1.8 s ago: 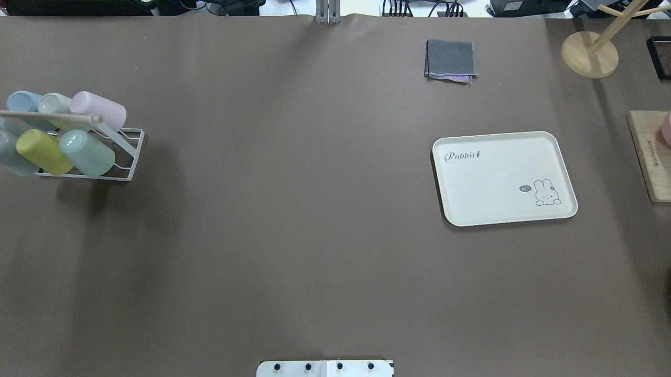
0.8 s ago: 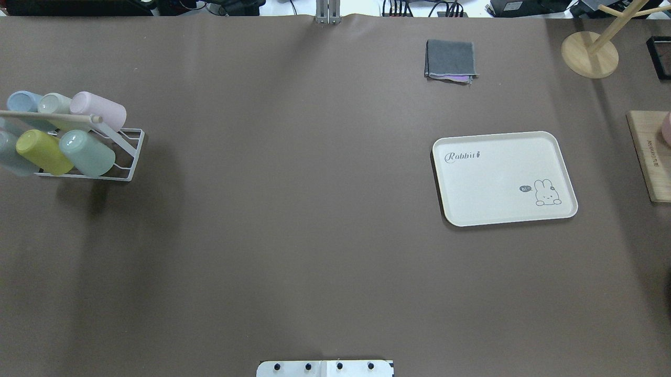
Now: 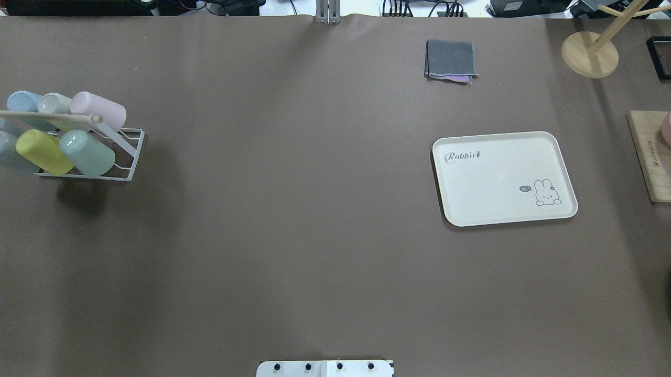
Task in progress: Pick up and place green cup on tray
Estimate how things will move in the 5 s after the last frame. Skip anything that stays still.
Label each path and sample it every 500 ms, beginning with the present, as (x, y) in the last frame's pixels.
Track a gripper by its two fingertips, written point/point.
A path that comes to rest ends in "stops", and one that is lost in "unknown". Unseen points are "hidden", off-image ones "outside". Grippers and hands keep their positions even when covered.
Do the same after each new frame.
robot's left gripper: outside outside outside outside outside outside (23, 108)/(13, 156) (58, 127)/(27, 165) (80, 141)/(44, 174) (95, 152)/(56, 179) (104, 148)/(61, 171)
robot's right gripper: outside outside outside outside (666, 172)/outside (602, 165)/(637, 163) (570, 167)/(604, 166) (558, 176)/(590, 175) (556, 183)/(577, 182) (559, 185)/(574, 184) (565, 185)/(568, 185)

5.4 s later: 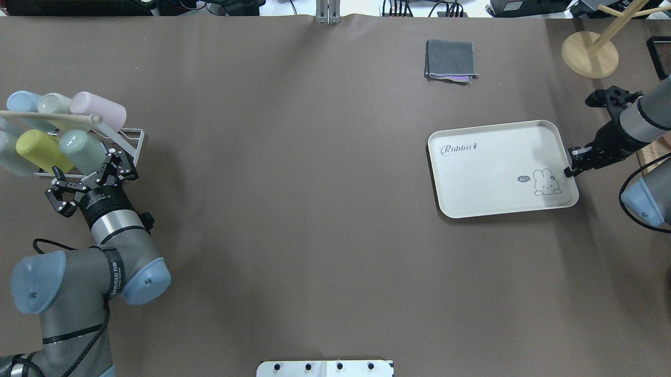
white rabbit tray: (502, 169) (503, 140) (486, 104) (421, 117) (356, 131) (335, 148) (332, 159) (331, 162) (330, 164) stops
green cup: (87, 153) (87, 153) (87, 153) (87, 153) (87, 153) (87, 153) (87, 153) (87, 153) (84, 151) (75, 146) (55, 134)
robot's left gripper: (101, 145)/(58, 167) (94, 148)/(53, 172) (98, 147)/(56, 168) (103, 144)/(60, 163) (105, 142)/(63, 158) (100, 140)/(60, 156) (101, 139)/(60, 155) (102, 139)/(60, 154) (95, 137)/(64, 149) (92, 133)/(61, 145) (82, 123)/(49, 136)
robot's right gripper: (566, 174)/(568, 174) (573, 147)/(575, 147) (555, 115)/(557, 115) (489, 102)/(490, 102) (421, 136)/(423, 136) (399, 159)/(401, 159) (395, 170)/(397, 170) (395, 172)/(397, 173) (393, 174)/(395, 174) stops

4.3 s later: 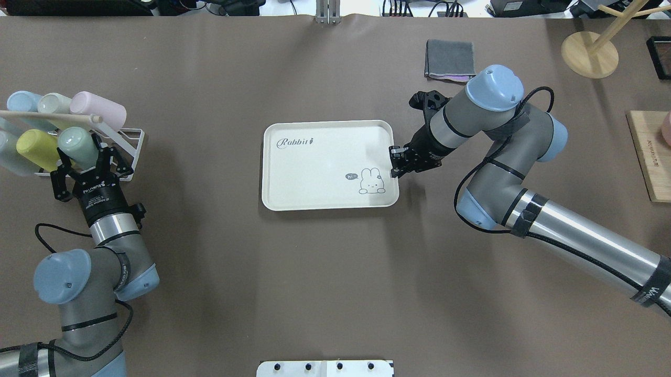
green cup: (82, 150) (62, 138) (42, 126) (26, 119) (26, 130) (38, 145) (151, 184) (211, 178) (282, 166) (321, 157) (329, 145)
robot's left gripper: (94, 135)/(63, 147) (86, 127)/(54, 140) (66, 111)/(32, 126) (29, 99)/outside outside (26, 157)/(57, 181) (131, 193)/(164, 205) (197, 187)/(228, 197) (263, 176)/(292, 186) (311, 166)/(338, 176) (317, 155)/(343, 162)
robot's right gripper: (393, 175)/(395, 175) (393, 177)/(394, 177) (392, 178)/(394, 179) (388, 178)/(398, 179) (384, 164)/(414, 169) (409, 125)/(440, 134) (471, 92)/(504, 101) (530, 91)/(568, 95) (602, 120)/(647, 117) outside outside

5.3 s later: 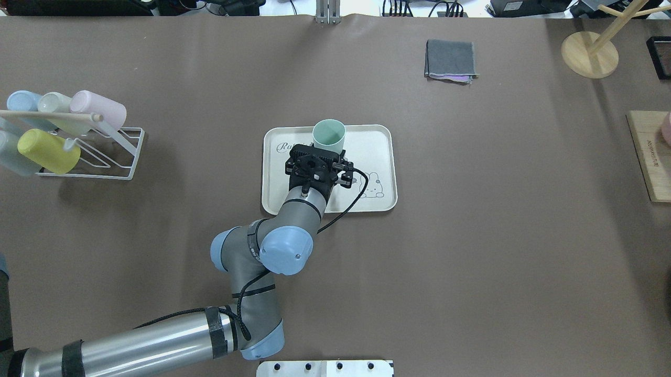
green cup: (328, 139) (322, 136) (322, 141) (324, 146) (326, 151) (327, 157) (328, 162) stops
robot's left gripper: (317, 148)/(342, 154) (310, 145)/(336, 150) (308, 153)/(333, 157) (313, 156)/(339, 160) (314, 161)/(340, 165) (315, 164)/(343, 169) (311, 170)/(348, 175) (306, 178)/(344, 185) (299, 175)/(339, 183) (256, 153)/(301, 167) (173, 90)/(219, 105)

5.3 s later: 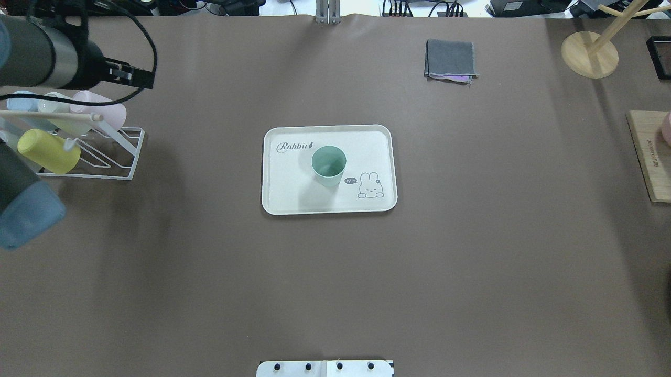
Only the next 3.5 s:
robot's left gripper: (99, 66)/(148, 80) outside outside outside outside outside stops

